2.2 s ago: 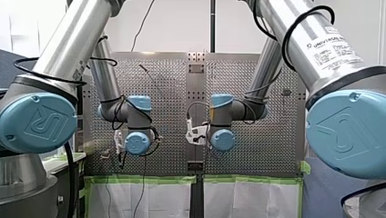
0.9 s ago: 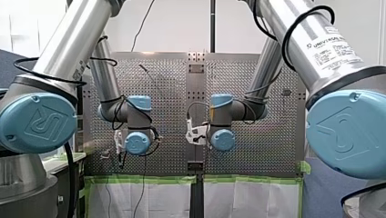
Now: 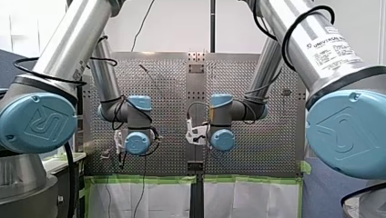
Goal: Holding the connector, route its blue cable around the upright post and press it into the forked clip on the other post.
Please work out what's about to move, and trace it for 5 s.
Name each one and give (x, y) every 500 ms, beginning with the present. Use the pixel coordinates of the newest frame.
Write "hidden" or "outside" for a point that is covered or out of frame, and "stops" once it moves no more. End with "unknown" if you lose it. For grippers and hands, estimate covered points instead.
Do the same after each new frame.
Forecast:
blue cable with connector: (146, 154) (146, 154) (146, 154) (146, 154) (146, 154) (146, 154) (146, 154) (146, 155) (146, 157) (144, 165) (145, 163)
robot's left gripper: (152, 133) (152, 133) (152, 133) (152, 133) (152, 133) (152, 133) (152, 133) (152, 133) (152, 135) (150, 146) (152, 136)
robot's right gripper: (207, 128) (207, 128) (207, 128) (207, 128) (207, 128) (207, 128) (207, 128) (207, 128) (206, 129) (202, 146) (201, 142)

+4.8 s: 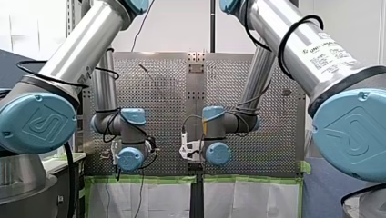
blue cable with connector: (145, 167) (144, 157) (143, 144) (142, 129) (135, 114) (127, 97) (121, 83) (119, 78) (122, 81) (124, 86) (126, 94)
robot's left gripper: (151, 143) (150, 130) (148, 118) (145, 100) (138, 84) (124, 64) (120, 41) (124, 44) (125, 52) (126, 63) (132, 78)
robot's right gripper: (202, 146) (201, 133) (201, 113) (197, 87) (196, 61) (191, 53) (190, 47) (189, 49) (189, 57) (192, 66) (196, 69)

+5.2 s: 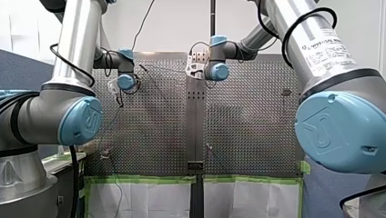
blue cable with connector: (127, 98) (128, 100) (128, 101) (130, 101) (131, 101) (133, 101) (135, 101) (139, 101) (144, 101) (148, 102) (153, 104)
robot's left gripper: (133, 80) (137, 80) (138, 82) (138, 83) (139, 85) (139, 85) stops
robot's right gripper: (196, 73) (197, 78) (198, 88) (202, 96) (211, 109) (222, 124) (228, 127) (234, 133) (244, 148) (248, 158) (249, 169)

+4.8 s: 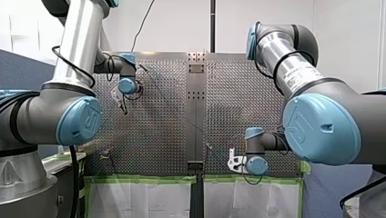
blue cable with connector: (151, 102) (155, 105) (157, 114) (157, 119) (158, 120) (158, 120) (158, 120) (157, 119) (157, 118) stops
robot's left gripper: (137, 87) (137, 87) (137, 87) (137, 87) (137, 87) (137, 88) (141, 90) (142, 90) (141, 90) (136, 76) (131, 52)
robot's right gripper: (249, 162) (250, 180) (248, 193) (247, 180) (247, 166) (245, 151) (243, 137) stops

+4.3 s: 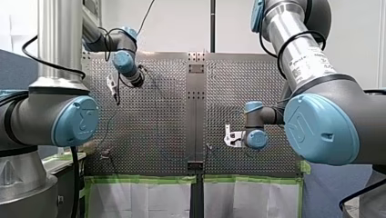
robot's left gripper: (139, 84) (133, 62) (132, 45) (134, 60) (133, 60) (131, 61) (130, 60) (127, 64) (127, 72) (131, 68) (128, 66)

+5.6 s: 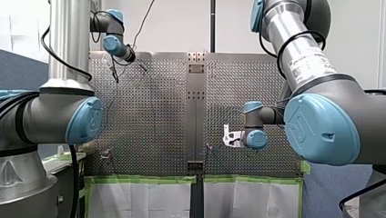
robot's left gripper: (131, 58) (135, 62) (135, 65) (136, 63) (135, 69) (135, 75) (133, 79) (131, 77) stops

